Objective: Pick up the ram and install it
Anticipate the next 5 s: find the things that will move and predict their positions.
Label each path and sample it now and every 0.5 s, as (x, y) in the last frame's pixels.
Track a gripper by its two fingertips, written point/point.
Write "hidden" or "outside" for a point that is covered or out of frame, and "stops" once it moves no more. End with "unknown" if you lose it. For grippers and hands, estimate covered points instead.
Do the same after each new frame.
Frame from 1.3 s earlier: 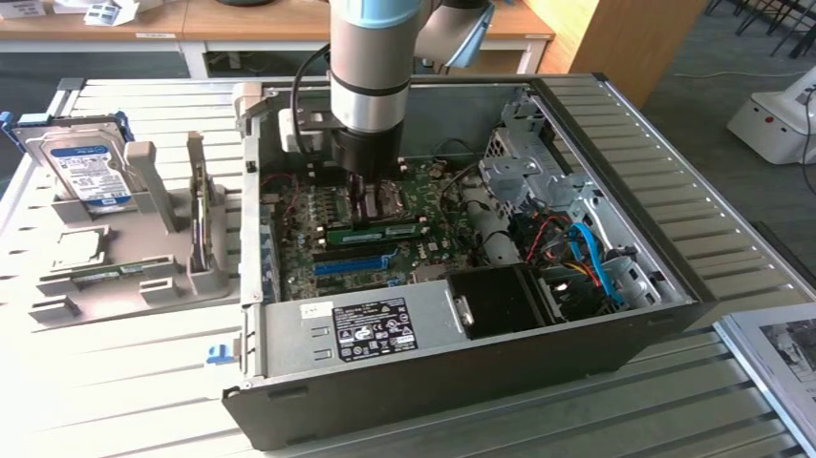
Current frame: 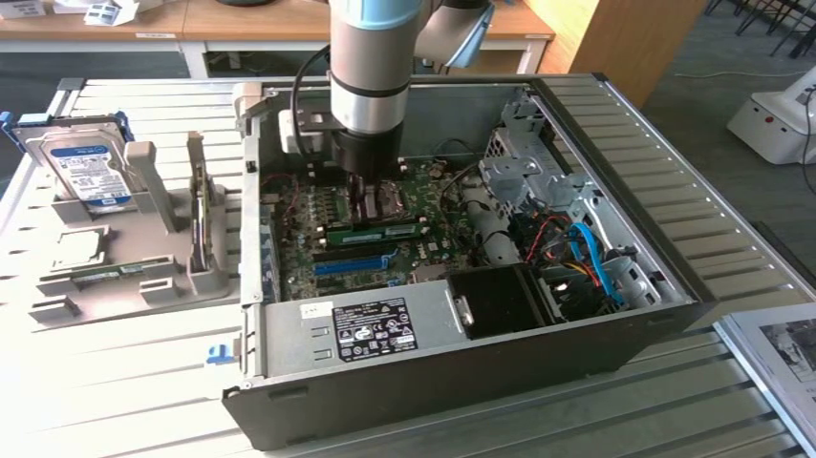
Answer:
black robot gripper: (361, 229)/(361, 226) (361, 230)/(361, 227) (361, 230)/(361, 227) (361, 229)/(361, 227) (361, 226)/(361, 223) (361, 220)/(361, 218) (362, 215)/(362, 212) (363, 208)/(363, 206) (363, 201)/(363, 198) (363, 195)/(363, 192) (364, 188)/(364, 186)

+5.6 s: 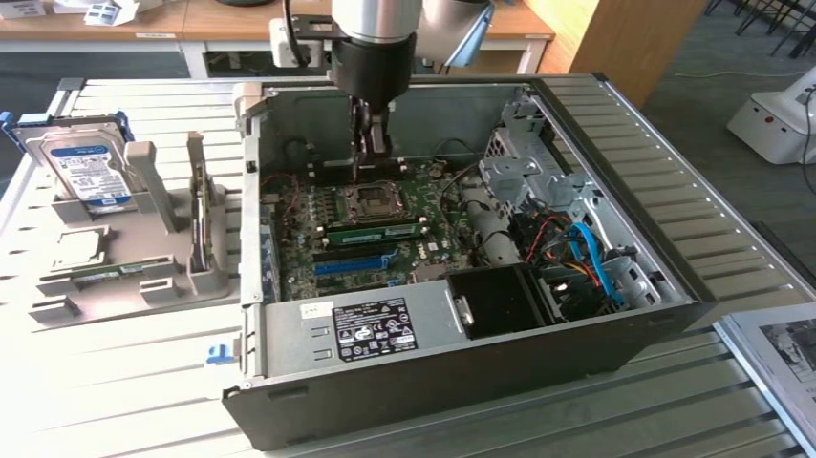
black robot gripper: (365, 181)/(365, 178) (365, 174)/(365, 172) (366, 168)/(366, 165) (366, 165)/(366, 162) (370, 164)/(370, 162) (375, 164)/(375, 162) (380, 164)/(380, 161) (386, 163)/(386, 161) (392, 163)/(392, 160) stops

